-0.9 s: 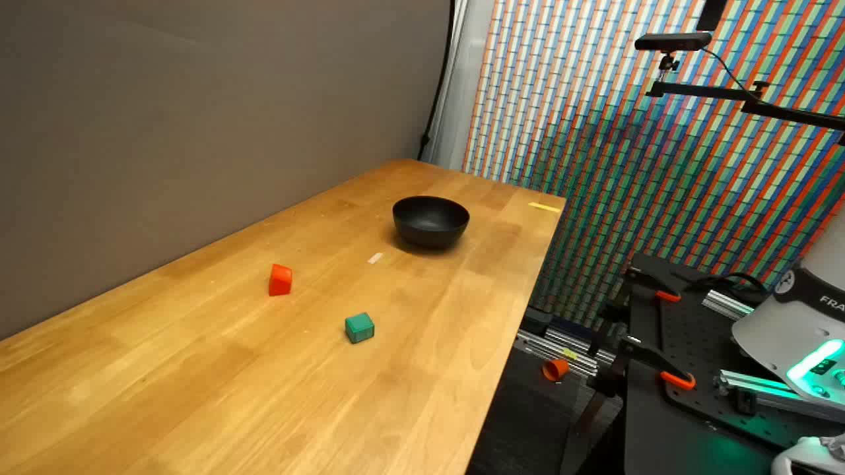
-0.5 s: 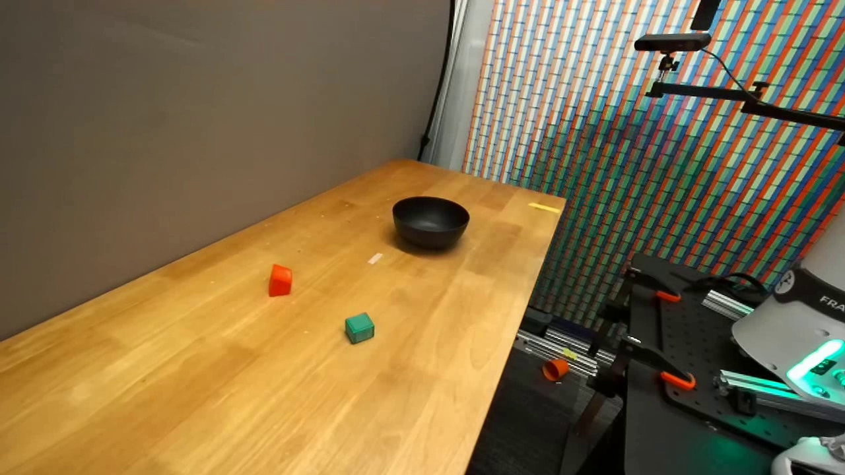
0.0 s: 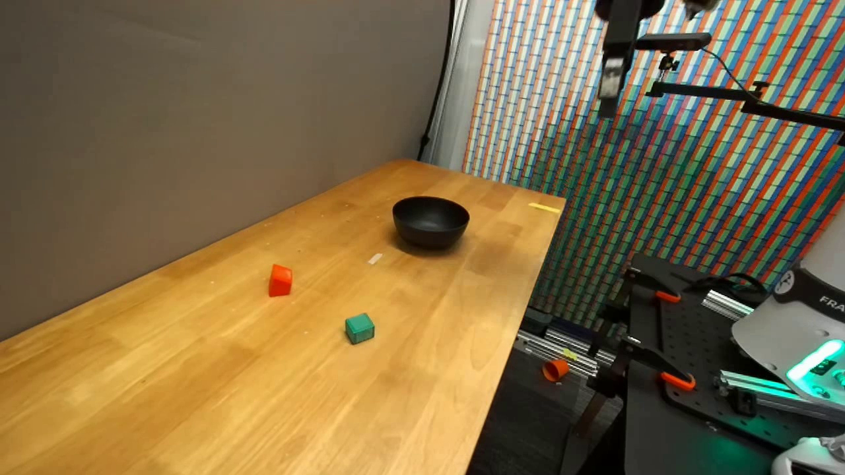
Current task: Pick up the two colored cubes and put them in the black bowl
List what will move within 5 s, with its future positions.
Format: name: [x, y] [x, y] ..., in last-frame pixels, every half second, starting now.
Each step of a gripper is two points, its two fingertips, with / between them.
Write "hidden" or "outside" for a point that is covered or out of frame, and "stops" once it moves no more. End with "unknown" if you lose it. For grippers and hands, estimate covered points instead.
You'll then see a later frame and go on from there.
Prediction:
green cube: [359, 327] [359, 327] [359, 327] [359, 327] [359, 327] [360, 326] [360, 309] [384, 276] [407, 243] [422, 222] [420, 222]
gripper: [605, 119]/[606, 104] [521, 213]/[513, 221] [445, 273]/[432, 299] [399, 294]/[384, 326] [380, 300]/[363, 332] [373, 310]/[358, 340] [366, 304]/[356, 321] [392, 212]/[380, 224] [435, 176]/[416, 189] [429, 195]/[402, 211] [390, 241]/[358, 256]

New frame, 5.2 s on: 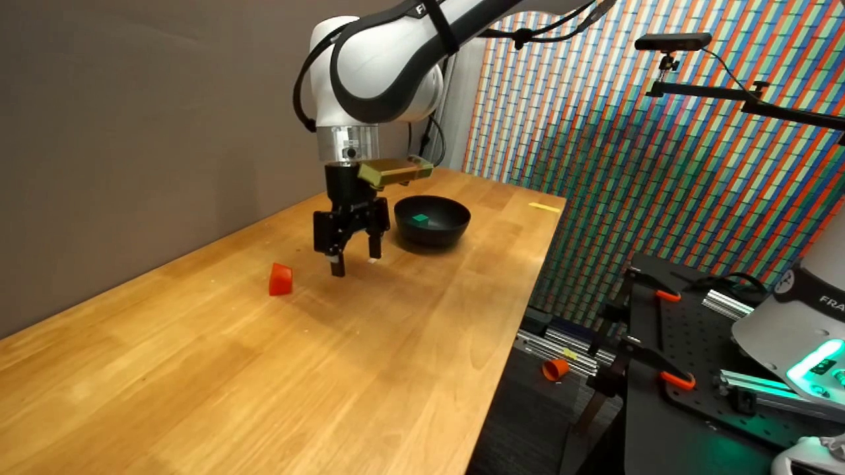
red cube: [280, 280] [280, 280] [280, 280] [280, 279] [287, 273] [302, 250] [331, 191] [367, 159] [404, 163] [437, 184] [448, 220]
gripper: [376, 257]/[342, 274] [337, 277]/[302, 297] [311, 273]/[278, 297] [304, 272]/[268, 294] [298, 269]/[274, 282] [306, 242]/[290, 251] [338, 181]/[322, 188] [377, 151]/[361, 157] [413, 160]/[397, 165] [448, 176]/[433, 181] [473, 196]/[447, 205]

